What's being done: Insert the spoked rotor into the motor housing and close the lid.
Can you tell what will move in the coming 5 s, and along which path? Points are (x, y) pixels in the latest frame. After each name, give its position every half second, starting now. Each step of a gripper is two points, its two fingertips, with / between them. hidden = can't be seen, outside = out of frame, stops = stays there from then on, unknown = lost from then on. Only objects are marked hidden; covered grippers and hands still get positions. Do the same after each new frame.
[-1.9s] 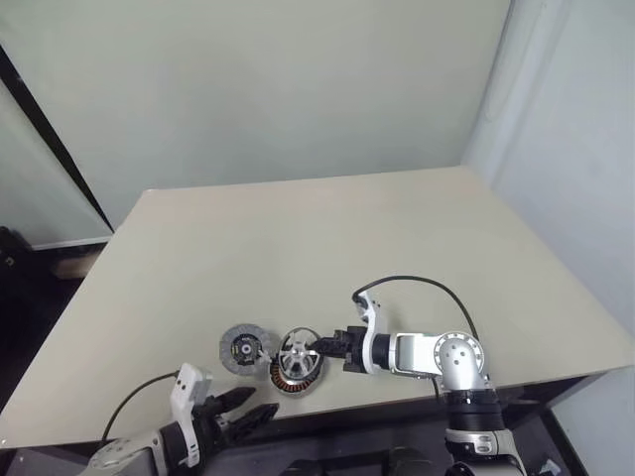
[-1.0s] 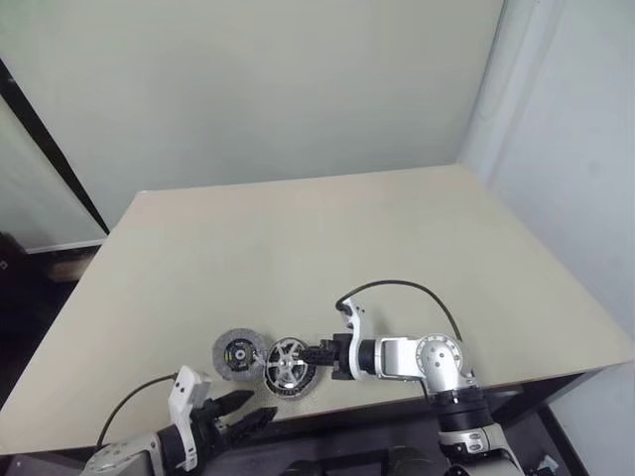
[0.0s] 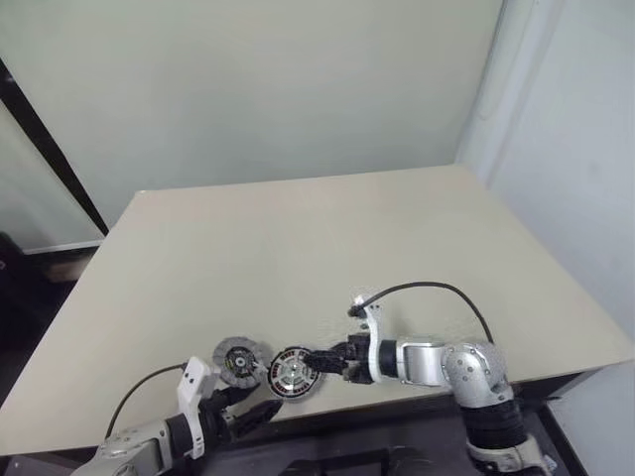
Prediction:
round grey motor lid: (240, 362) (239, 362) (239, 362) (238, 362) (239, 361) (239, 361) (258, 339) (274, 319) (278, 316) stops
left gripper: (259, 385)/(283, 402) (259, 387)/(283, 403) (259, 390)/(283, 406) (258, 393)/(282, 412) (258, 395)/(280, 416) (261, 397)/(281, 416) (266, 402)/(278, 412) (271, 403)/(275, 405) (259, 398)/(263, 400) (250, 398)/(254, 399) (253, 398)/(256, 400)
right gripper: (303, 359)/(307, 364) (300, 370)/(305, 367) (301, 379)/(307, 368) (318, 393)/(320, 359) (329, 406)/(321, 350) (323, 405)/(319, 352) (316, 403)/(320, 351) (308, 397)/(320, 347) (290, 386)/(311, 343) (288, 383)/(307, 342) (307, 388)/(309, 341)

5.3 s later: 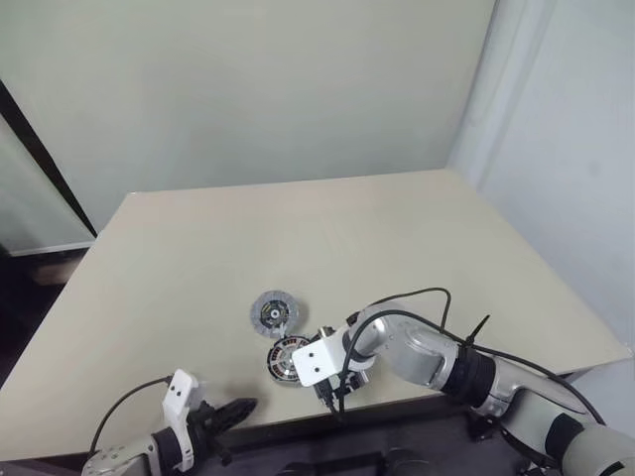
round grey motor lid: (275, 314) (283, 312) (314, 308) (331, 315) (336, 320) (338, 322) (338, 325) (337, 327) (324, 336) (310, 345) (297, 356)
left gripper: (254, 399)/(258, 401) (255, 399)/(259, 400) (255, 398)/(259, 399) (256, 393)/(260, 394) (256, 392)/(260, 394) (256, 391)/(260, 392) (255, 390)/(259, 391) (255, 389)/(259, 390) (251, 380)/(255, 381) (247, 375)/(250, 376) (242, 373)/(246, 374)
right gripper: (319, 391)/(311, 341) (310, 390)/(312, 341) (296, 384)/(312, 338) (280, 373)/(308, 337) (274, 365)/(311, 338) (275, 364)/(312, 339) (274, 354)/(304, 327) (273, 343)/(297, 315) (291, 323)/(314, 314) (290, 333)/(307, 323) (286, 352)/(299, 337)

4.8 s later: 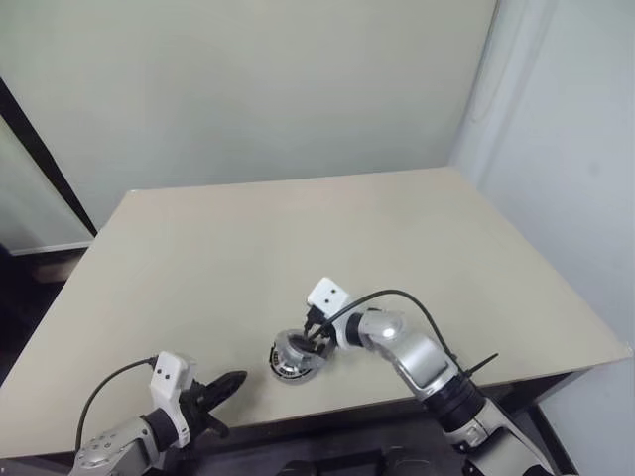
left gripper: (244, 372)/(247, 373) (239, 375)/(243, 376) (239, 376)/(243, 377) (238, 384)/(242, 385) (242, 379)/(245, 380) (245, 377)/(248, 378) (254, 369)/(257, 370) (268, 364)/(272, 366) (276, 363)/(280, 364) (279, 360)/(283, 362) (283, 358)/(287, 360)
right gripper: (289, 339)/(304, 328) (289, 359)/(300, 336) (301, 365)/(304, 325) (296, 373)/(295, 334) (292, 365)/(295, 330) (291, 363)/(296, 330) (292, 364)/(297, 330) (292, 364)/(297, 330) (291, 361)/(297, 328) (288, 355)/(298, 323) (285, 348)/(300, 317)

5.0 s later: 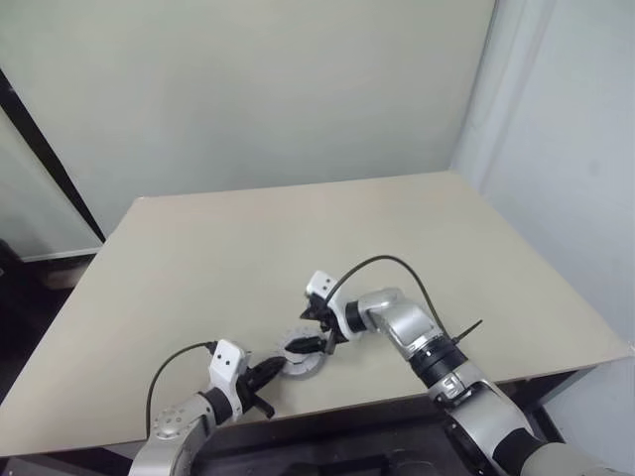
round motor housing with copper coils: (301, 356) (300, 356) (299, 356) (297, 354) (295, 353) (292, 356) (285, 343) (281, 342) (278, 348) (279, 346) (263, 330)
round grey motor lid: (300, 350) (299, 351) (298, 351) (294, 348) (291, 348) (288, 351) (281, 338) (279, 337) (277, 345) (278, 342) (263, 327)
left gripper: (283, 358)/(287, 360) (282, 358)/(286, 360) (281, 359)/(285, 361) (279, 359)/(283, 362) (272, 358)/(281, 363) (217, 352)/(245, 352) (241, 344)/(248, 352) (262, 334)/(260, 346) (282, 332)/(278, 349) (272, 326)/(270, 342) (250, 313)/(249, 327)
right gripper: (285, 348)/(300, 317) (296, 339)/(314, 332) (299, 342)/(319, 354) (309, 341)/(316, 348) (307, 339)/(315, 346) (305, 343)/(312, 350) (302, 331)/(309, 340) (300, 330)/(306, 340) (298, 337)/(305, 347) (293, 335)/(304, 348) (285, 313)/(293, 321)

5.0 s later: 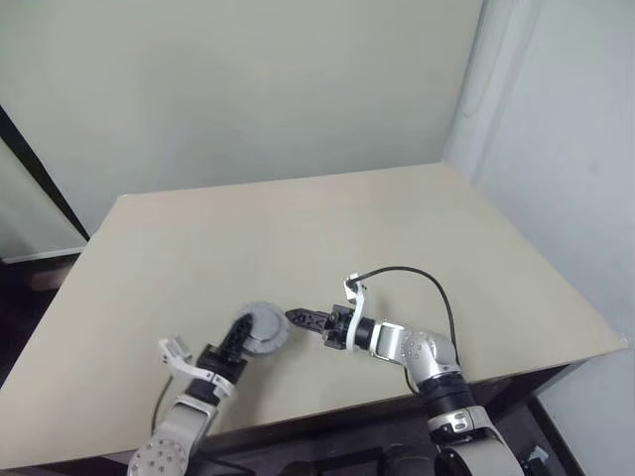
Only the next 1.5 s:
round motor housing with copper coils: (263, 330) (172, 327) (182, 335) (171, 350)
round grey motor lid: (263, 327) (170, 324) (180, 332) (167, 347)
left gripper: (250, 313)/(249, 327) (171, 310)/(176, 326) (186, 315)/(189, 334) (173, 327)/(186, 354)
right gripper: (285, 313)/(293, 321) (290, 343)/(306, 309) (291, 347)/(306, 311) (292, 351)/(306, 316)

